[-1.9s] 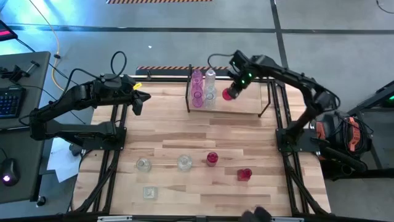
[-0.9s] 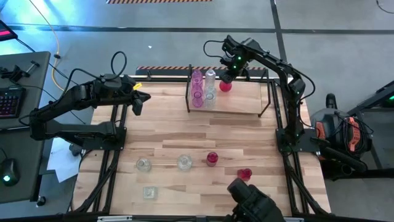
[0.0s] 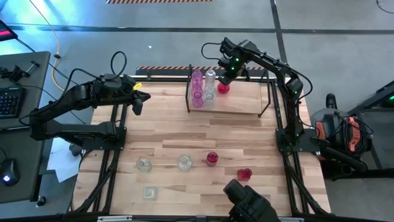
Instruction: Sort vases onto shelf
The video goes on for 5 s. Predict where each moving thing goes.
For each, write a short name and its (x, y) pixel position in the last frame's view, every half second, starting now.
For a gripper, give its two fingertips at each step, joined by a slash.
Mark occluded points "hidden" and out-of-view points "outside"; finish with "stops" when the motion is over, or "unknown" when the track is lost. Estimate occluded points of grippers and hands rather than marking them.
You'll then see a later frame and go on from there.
robot's left gripper: (150, 95)/(150, 96) (150, 95)/(150, 96) (150, 95)/(150, 96) (150, 95)/(150, 96) (150, 95)/(150, 96) (150, 95)/(151, 96) (151, 95)/(152, 96) (156, 105)/(156, 106) stops
robot's right gripper: (226, 83)/(226, 82) (225, 83)/(228, 81) (226, 81)/(228, 79) (225, 78)/(228, 76) (223, 70)/(226, 68) (224, 76)/(226, 74) (216, 121)/(219, 118) (214, 149)/(216, 147) (212, 157)/(215, 155) (213, 151)/(216, 149) (214, 149)/(216, 147)

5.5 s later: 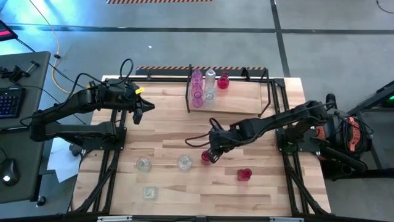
cylindrical red vase: (207, 157) (207, 158) (210, 156) (214, 144) (221, 115) (227, 92) (234, 92) (232, 91) (230, 90) (228, 89) (225, 89)
robot's left gripper: (154, 105)/(155, 106) (154, 105)/(155, 106) (154, 105)/(155, 106) (154, 106)/(155, 107) (153, 109)/(153, 110) (147, 108)/(147, 109) (145, 106)/(146, 107) stops
robot's right gripper: (211, 152)/(214, 149) (208, 155)/(210, 153) (209, 155)/(210, 155) (219, 143)/(219, 143) (224, 108)/(224, 108) (229, 88)/(229, 88) (235, 87)/(235, 87) (239, 88)/(239, 88) (229, 88)/(229, 87) (228, 83)/(228, 83) (226, 86)/(226, 86)

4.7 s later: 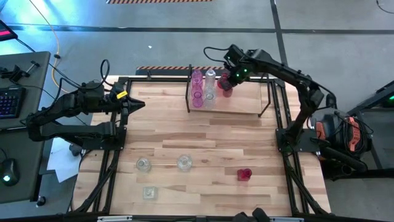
robot's right gripper: (229, 85)/(229, 85) (225, 85)/(225, 85) (224, 86)/(224, 86) (224, 86)/(226, 85) (224, 86)/(226, 84) (224, 83)/(227, 82) (222, 81)/(224, 80) (222, 77)/(224, 75) (238, 87)/(240, 85) (249, 126)/(252, 125) (247, 155)/(249, 154)

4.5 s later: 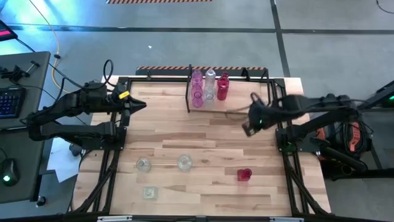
square red vase: (244, 175) (244, 175) (243, 175) (242, 174) (241, 172) (237, 168) (234, 167) (232, 167) (229, 160) (225, 139) (225, 114)
robot's right gripper: (249, 126)/(252, 125) (247, 155)/(249, 154) (250, 173)/(252, 172) (245, 172)/(248, 171) (245, 170)/(247, 170) (241, 166)/(244, 166) (237, 165)/(240, 165) (236, 162)/(240, 162) (237, 164)/(238, 164) (228, 142)/(228, 142) (228, 105)/(228, 105)

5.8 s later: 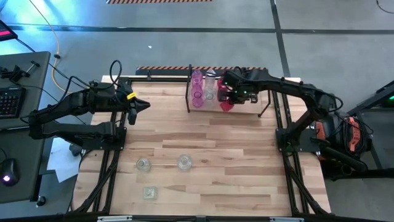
square red vase: (227, 103) (222, 113) (229, 113) (226, 104) (224, 105) (223, 104) stops
robot's left gripper: (150, 104)/(150, 105) (150, 104)/(150, 105) (150, 100)/(151, 101) (157, 101)/(158, 101) (160, 98)/(161, 98) stops
robot's right gripper: (231, 103)/(231, 103) (229, 113)/(229, 113) (234, 107)/(234, 107) (230, 101)/(230, 101) (228, 104)/(228, 103) (229, 103)/(229, 103) (228, 100)/(228, 100) stops

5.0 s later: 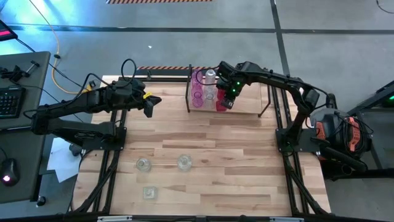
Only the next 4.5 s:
clear glass vase: (143, 165) (143, 165) (143, 165) (143, 165) (143, 165) (143, 165) (143, 165) (144, 165) (147, 165) (161, 157)
robot's left gripper: (161, 98)/(161, 99) (161, 98)/(161, 99) (161, 98)/(161, 99) (159, 100)/(160, 100) (155, 115)/(156, 116) (148, 140)/(148, 141) (139, 152)/(139, 155) (139, 154)/(140, 162) (144, 158)/(144, 166) (156, 147)/(156, 150)
robot's right gripper: (226, 100)/(227, 99) (225, 100)/(226, 97) (222, 94)/(223, 91) (219, 86)/(220, 83) (206, 119)/(207, 116) (193, 145)/(195, 143) (192, 142)/(194, 140) (193, 143)/(194, 140) (194, 144)/(195, 142) (212, 129)/(214, 126)

